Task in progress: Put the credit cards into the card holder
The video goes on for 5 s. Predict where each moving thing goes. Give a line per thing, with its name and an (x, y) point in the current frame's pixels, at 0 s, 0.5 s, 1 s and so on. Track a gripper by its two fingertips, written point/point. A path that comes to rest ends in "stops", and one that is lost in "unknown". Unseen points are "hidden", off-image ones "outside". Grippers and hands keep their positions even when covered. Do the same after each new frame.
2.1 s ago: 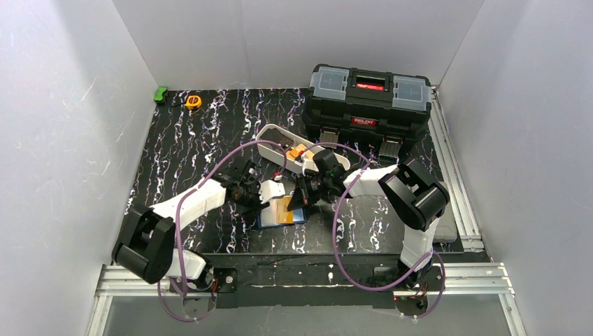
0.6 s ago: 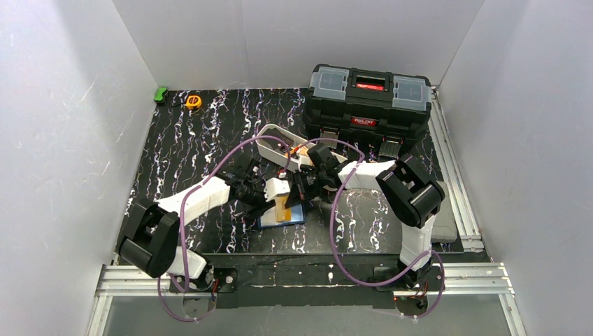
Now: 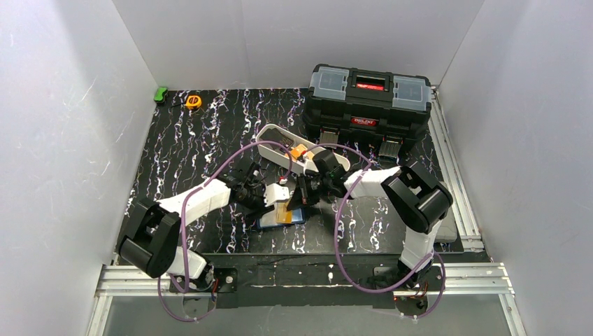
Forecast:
robot's right gripper: (288, 208)/(288, 208) (288, 208)/(288, 208) (284, 207)/(284, 207) (283, 208)/(283, 208) (284, 209)/(286, 209) (285, 209)/(290, 209) (286, 209)/(290, 209) (281, 207)/(287, 207) (286, 211)/(294, 210) (289, 202)/(298, 201) (280, 191)/(289, 190)

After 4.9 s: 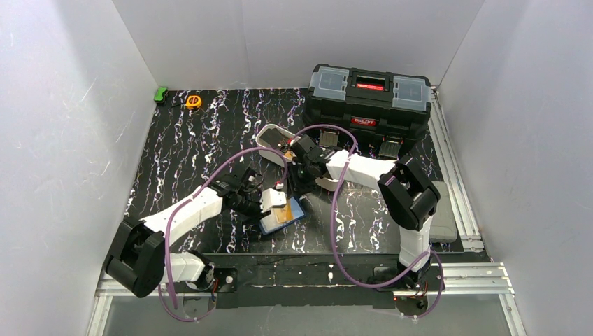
robot's right gripper: (287, 196)/(296, 195) (277, 194)/(285, 193) (272, 195)/(279, 194) (275, 201)/(281, 200) (277, 193)/(286, 192) (285, 200)/(294, 199) (284, 204)/(293, 204) (282, 206)/(291, 205) (280, 205)/(287, 204) (283, 207)/(290, 206) (281, 200)/(290, 199)

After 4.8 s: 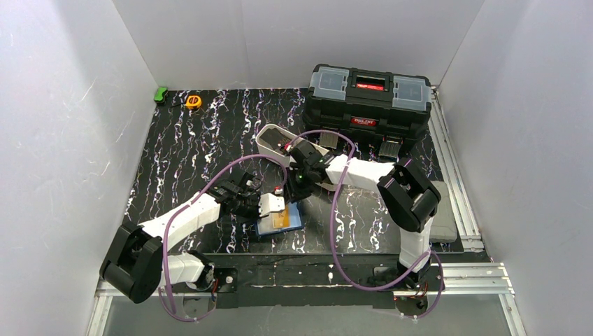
robot's right gripper: (283, 203)/(290, 202) (285, 207)/(294, 206) (283, 207)/(291, 207) (286, 205)/(294, 204) (283, 208)/(291, 207) (282, 209)/(290, 208) (284, 213)/(292, 212) (282, 216)/(290, 214) (279, 217)/(287, 216) (280, 199)/(286, 198) (272, 196)/(278, 195)

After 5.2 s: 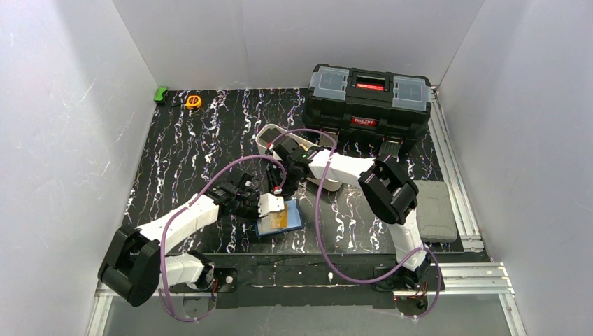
robot's right gripper: (268, 202)/(274, 201) (268, 201)/(273, 201) (268, 204)/(273, 203) (266, 207)/(270, 206) (282, 198)/(288, 198) (286, 216)/(291, 215) (281, 217)/(286, 217) (277, 218)/(282, 217) (280, 217)/(286, 216) (282, 221)/(288, 220) (275, 221)/(281, 219)

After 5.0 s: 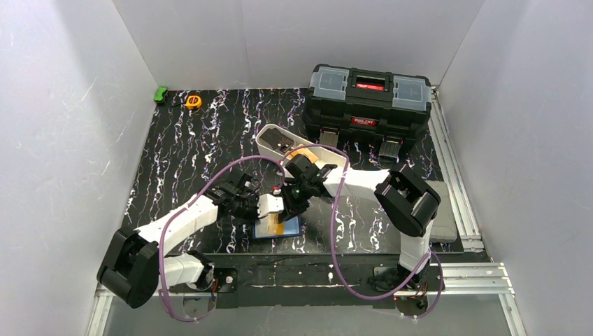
blue card holder: (277, 223) (277, 223) (277, 223) (277, 223) (277, 224) (277, 224) (280, 223) (279, 221) (280, 221) (288, 222) (297, 216)
robot's left gripper: (259, 219)/(259, 219) (260, 218)/(260, 218) (260, 218)/(260, 218) (260, 218)/(260, 218) (258, 221)/(258, 221) (261, 222)/(261, 222) (262, 221)/(262, 221) (262, 219)/(262, 219) (262, 216)/(262, 216) (277, 204)/(277, 204) (302, 207)/(302, 207)
robot's right gripper: (278, 221)/(284, 219) (271, 220)/(277, 218) (274, 219)/(277, 218) (283, 219)/(283, 219) (282, 223)/(282, 223) (275, 224)/(275, 224) (271, 223)/(271, 223) (276, 219)/(284, 217) (292, 227)/(305, 225) (289, 221)/(301, 219) (301, 221)/(312, 220)

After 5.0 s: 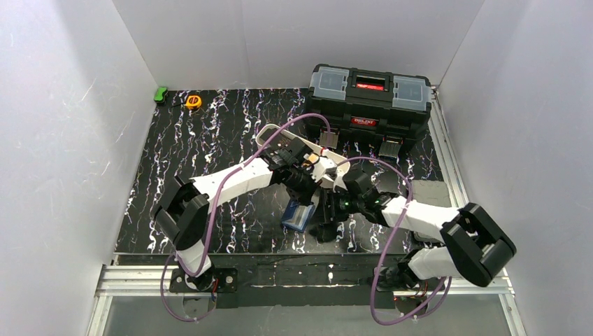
blue card holder: (297, 215) (294, 219) (290, 218) (289, 217) (290, 217) (291, 218) (289, 218) (289, 214) (291, 209) (293, 205) (280, 186)
robot's left gripper: (313, 204)/(313, 204) (319, 219)/(319, 219) (316, 210)/(328, 226) (307, 157)/(318, 174) (248, 172)/(259, 188) (244, 182)/(254, 200) (243, 181)/(254, 200) (242, 180)/(254, 199) (238, 175)/(252, 194) (246, 184)/(258, 201) (264, 187)/(272, 199)
robot's right gripper: (310, 221)/(321, 220) (315, 215)/(326, 213) (321, 223)/(332, 221) (301, 222)/(316, 217) (284, 224)/(304, 217) (293, 225)/(312, 219) (293, 227)/(302, 225) (298, 220)/(298, 220) (298, 214)/(298, 214) (302, 206)/(302, 206) (288, 198)/(288, 198)

